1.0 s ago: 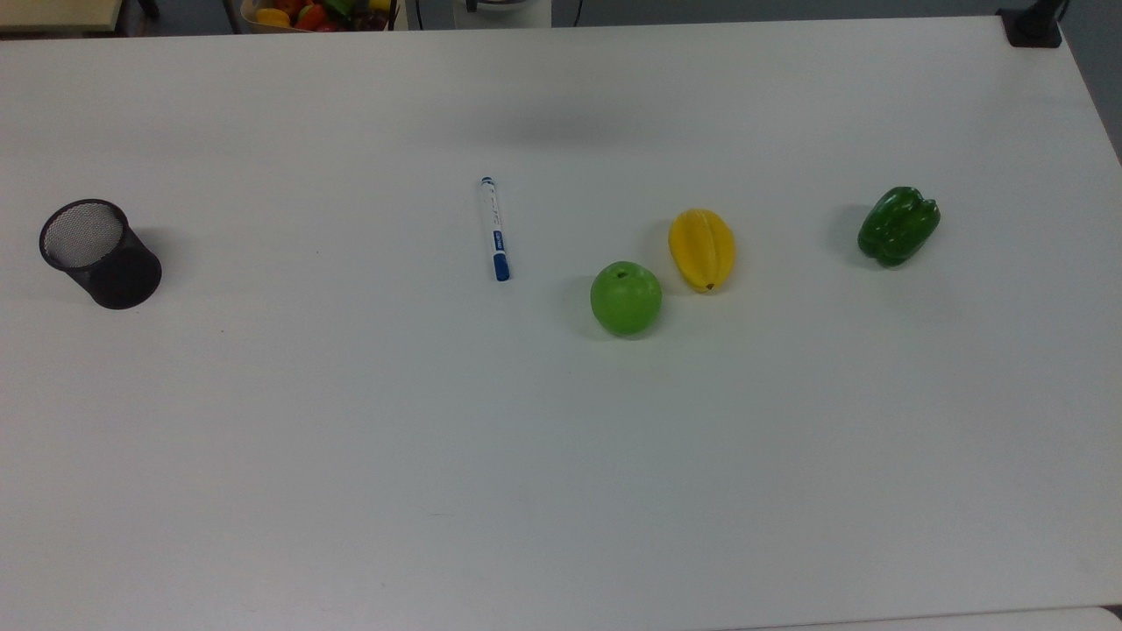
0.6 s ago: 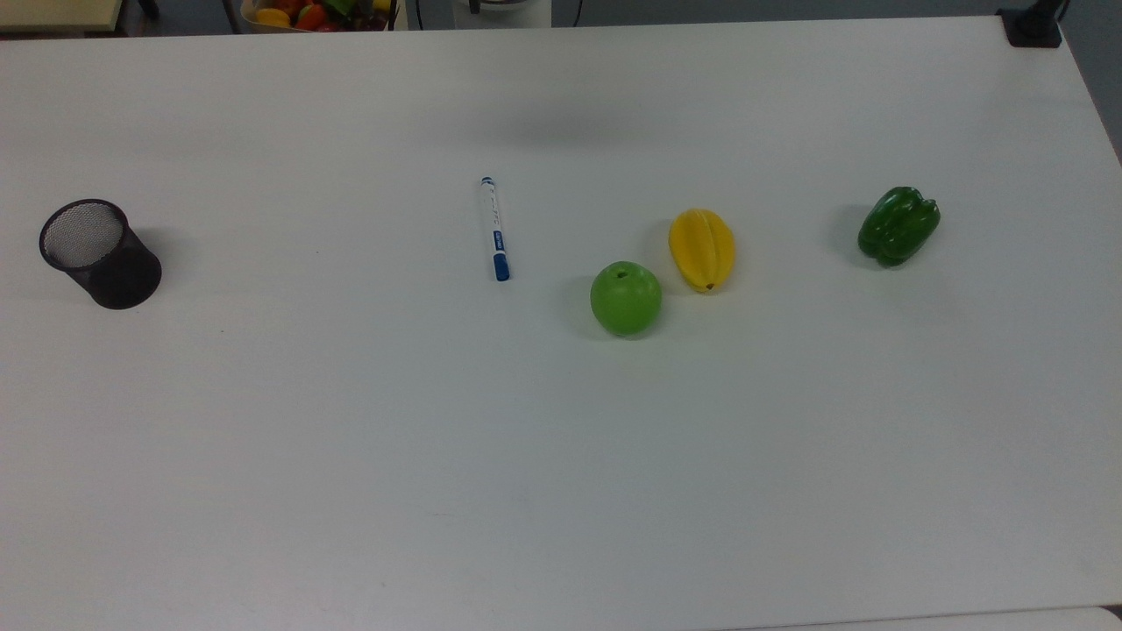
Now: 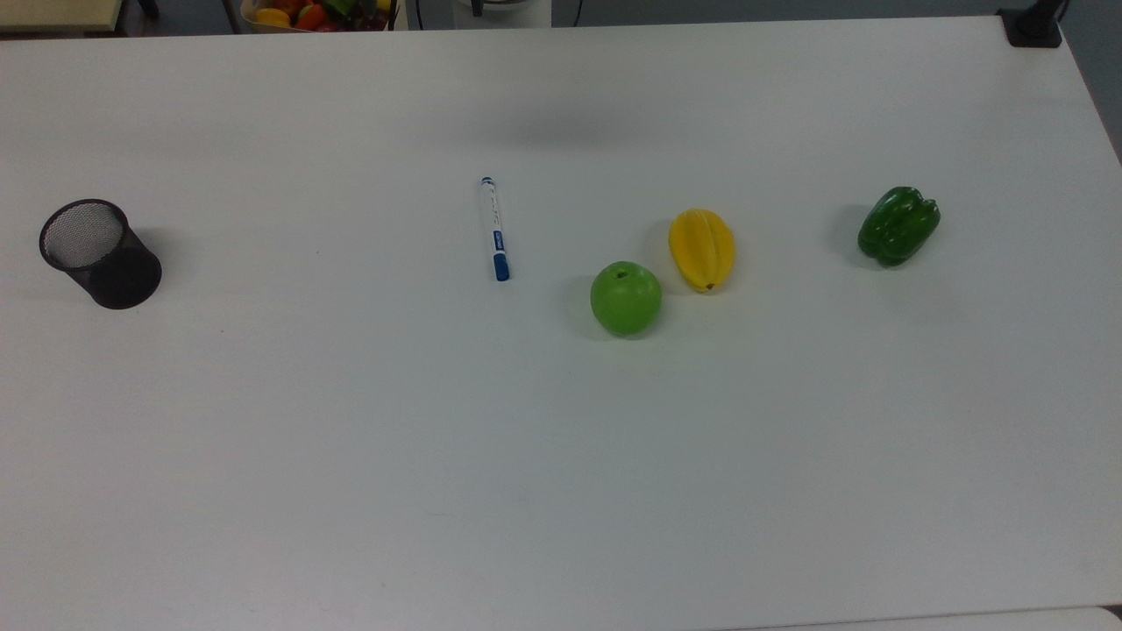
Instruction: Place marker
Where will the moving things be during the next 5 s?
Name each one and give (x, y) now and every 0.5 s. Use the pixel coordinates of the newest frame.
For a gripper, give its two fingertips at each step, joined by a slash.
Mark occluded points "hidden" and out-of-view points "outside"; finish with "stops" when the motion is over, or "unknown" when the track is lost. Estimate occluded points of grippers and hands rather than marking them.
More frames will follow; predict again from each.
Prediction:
white marker with blue cap: (496, 228) (496, 228) (496, 228) (496, 228) (496, 228) (495, 228) (490, 228) (483, 201) (472, 117) (413, 54) (285, 39)
gripper: (376, 13)/(474, 14) (388, 38)/(482, 23) (411, 116)/(496, 102) (439, 193)/(519, 187) (456, 238)/(530, 236) (462, 255)/(519, 254) (487, 257)/(499, 257) (474, 241)/(486, 241) (468, 145)/(483, 146) (406, 63)/(422, 63) (260, 47)/(277, 47)

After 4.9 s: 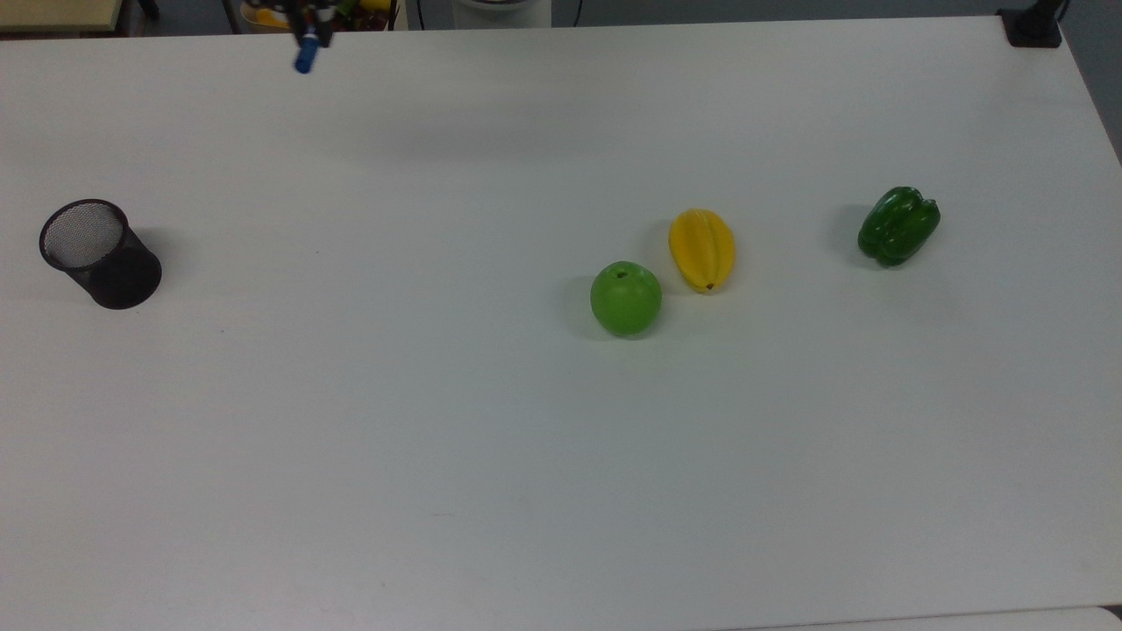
white marker with blue cap: (328, 28) (176, 67) (47, 114) (2, 170) (24, 219) (63, 245) (87, 253) stops
gripper: (310, 46)/(326, 45) (145, 71)/(161, 73) outside/(11, 137) outside outside (42, 257)/(54, 265) (35, 244)/(80, 274) (35, 206)/(103, 240) (113, 76)/(186, 83) outside outside

